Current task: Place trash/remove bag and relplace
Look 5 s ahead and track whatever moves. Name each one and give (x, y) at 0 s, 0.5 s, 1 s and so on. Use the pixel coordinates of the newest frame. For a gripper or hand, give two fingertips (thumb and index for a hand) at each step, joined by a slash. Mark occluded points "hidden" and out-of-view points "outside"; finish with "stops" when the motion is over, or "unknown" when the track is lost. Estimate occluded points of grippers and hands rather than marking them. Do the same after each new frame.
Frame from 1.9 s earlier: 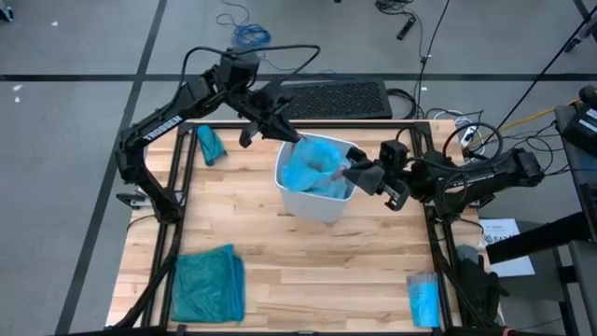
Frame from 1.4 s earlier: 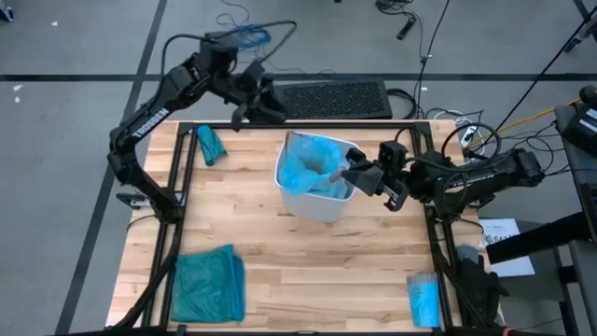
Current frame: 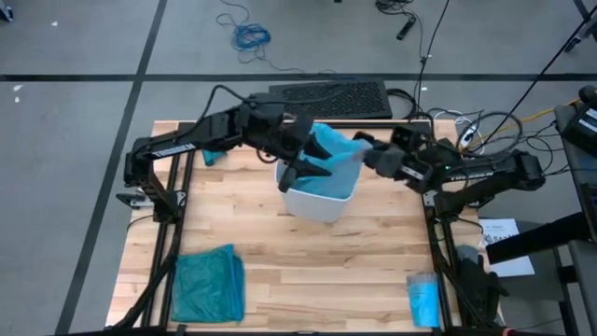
blue trash bag: (323, 161) (319, 167) (323, 168) (326, 167) (331, 162) (333, 161) (334, 161) stops
robot's left gripper: (333, 159)/(330, 172) (336, 157)/(333, 170) (338, 173)/(333, 185) (342, 160)/(336, 173) (342, 156)/(336, 168) (340, 157)/(334, 169) (340, 157)/(334, 169) (341, 157)/(334, 169) (340, 157)/(334, 169) (341, 155)/(335, 167) (297, 137)/(297, 144)
robot's right gripper: (367, 151)/(367, 151) (358, 178)/(358, 178) (371, 161)/(371, 161) (370, 165)/(370, 165) (381, 155)/(377, 153) (386, 167)/(377, 162) (384, 177)/(376, 173) (376, 176)/(369, 172) (376, 169)/(375, 168) (386, 164)/(386, 164) (368, 163)/(368, 163)

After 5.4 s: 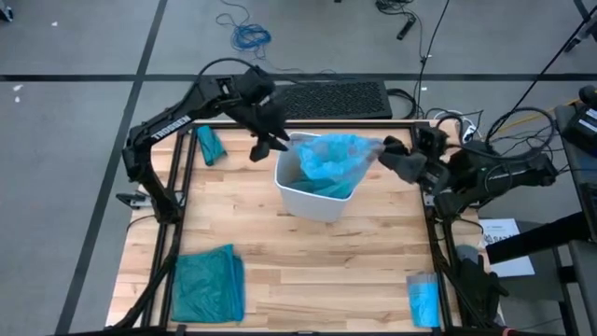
blue trash bag: (335, 163) (336, 163) (337, 163) (339, 155) (340, 145) (339, 145) (341, 149) (340, 154) (336, 153) stops
white plastic bin: (316, 178) (317, 178) (318, 178) (323, 171) (328, 160) stops
robot's left gripper: (287, 142)/(285, 151) (289, 130)/(288, 140) (291, 145)/(286, 154) (306, 135)/(304, 145) (303, 119)/(303, 119) (319, 129)/(319, 129) (320, 140)/(320, 140) (327, 153)/(327, 153) (327, 160)/(327, 160) (327, 159)/(327, 159) (315, 154)/(315, 154)
robot's right gripper: (381, 155)/(373, 151) (375, 161)/(366, 156) (377, 159)/(369, 153) (378, 160)/(369, 153) (376, 161)/(368, 155) (374, 159)/(366, 153) (362, 158)/(357, 153) (348, 156)/(344, 152) (337, 145)/(333, 143) stops

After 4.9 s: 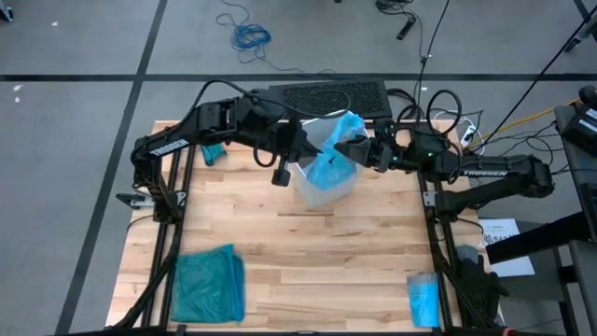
robot's left gripper: (320, 154)/(320, 154) (312, 141)/(310, 153) (301, 124)/(301, 137) (302, 133)/(296, 138) (309, 142)/(302, 147) (314, 144)/(310, 148) (311, 140)/(311, 140) (308, 129)/(308, 129) (325, 129)/(325, 129) (334, 142)/(334, 142) (340, 157)/(340, 157)
robot's right gripper: (335, 145)/(335, 145) (335, 147)/(335, 147) (335, 148)/(335, 148) (336, 149)/(336, 149) (336, 149)/(336, 149) (336, 149)/(336, 149) (350, 139)/(350, 139) (355, 141)/(348, 140) (346, 140)/(338, 140) (338, 137)/(330, 138) (341, 131)/(333, 132)

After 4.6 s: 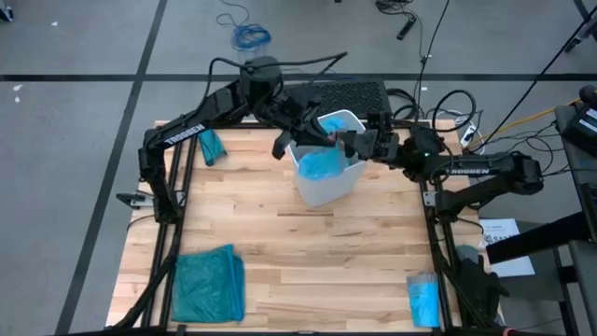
blue trash bag: (324, 152) (324, 152) (330, 144) (336, 137) (342, 129) (380, 121) (419, 113) (422, 121) (402, 138) (392, 150) (386, 158)
robot's left gripper: (334, 145)/(334, 145) (341, 157)/(341, 157) (338, 159)/(338, 159) (330, 151)/(329, 154) (312, 148)/(306, 156) (315, 143)/(313, 152) (319, 150)/(318, 158) (314, 151)/(313, 160) (310, 153)/(310, 161) (304, 155)/(303, 163) (299, 146)/(299, 154)
robot's right gripper: (339, 133)/(332, 133) (341, 133)/(333, 134) (331, 142)/(330, 142) (359, 126)/(359, 126) (382, 90)/(382, 90) (439, 45)/(439, 45) (525, 7)/(525, 7) (462, 22)/(462, 22) (413, 44)/(413, 44) (403, 64)/(403, 64) (396, 88)/(396, 88)

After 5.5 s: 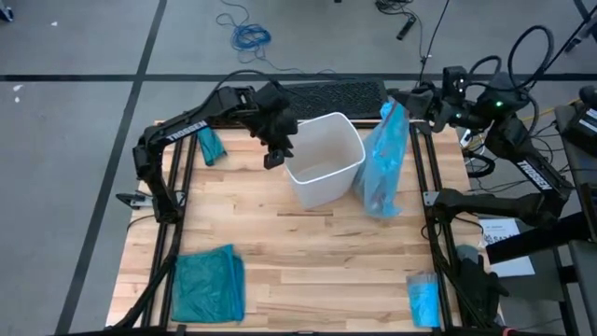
blue trash bag: (382, 161) (380, 161) (380, 161) (377, 161) (377, 161) (377, 161) (375, 159) (368, 153) (348, 157) (340, 160) (335, 162)
white plastic bin: (323, 161) (321, 161) (321, 161) (295, 132) (257, 142) (245, 140) (238, 139) stops
robot's left gripper: (290, 148)/(290, 156) (289, 155)/(287, 163) (288, 163)/(283, 172) (281, 164)/(281, 165) (257, 151)/(257, 152) (250, 153)/(250, 154) (243, 157)/(244, 160) (261, 126)/(263, 135) (288, 124)/(289, 132) (294, 117)/(294, 126) (325, 130)/(322, 139)
robot's right gripper: (392, 93)/(392, 93) (392, 93)/(392, 93) (391, 93)/(391, 93) (391, 92)/(391, 92) (391, 92)/(391, 92) (391, 93)/(391, 93) (391, 93)/(391, 93) (378, 97)/(378, 97) (362, 86)/(362, 86) (350, 91)/(350, 91) (362, 97)/(362, 97)

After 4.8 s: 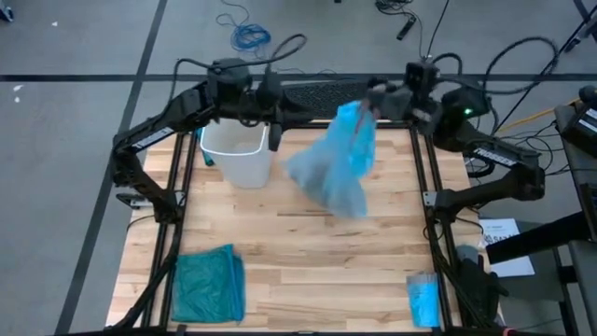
blue trash bag: (336, 161) (334, 163) (333, 165) (331, 166) (334, 164) (338, 162) (340, 166) (343, 167) (343, 163) (340, 171) (342, 175)
human hand: outside outside outside outside outside outside outside (47, 99)/(43, 117) (59, 16)/(57, 31) outside outside
robot's left gripper: (312, 111)/(313, 120) (330, 130)/(325, 142) (330, 121)/(320, 135) (336, 135)/(326, 146) (337, 144)/(326, 153) (338, 123)/(333, 138) (337, 128)/(331, 143) (325, 149)/(314, 165) (328, 137)/(314, 155) (329, 123)/(318, 143) (336, 135)/(321, 152)
robot's right gripper: (361, 94)/(361, 94) (364, 96)/(364, 96) (357, 89)/(357, 89) (352, 89)/(352, 89) (352, 89)/(352, 89) (358, 86)/(358, 86) (358, 85)/(358, 85) (358, 79)/(358, 79) (359, 79)/(359, 79) (353, 84)/(353, 84) (354, 93)/(354, 93)

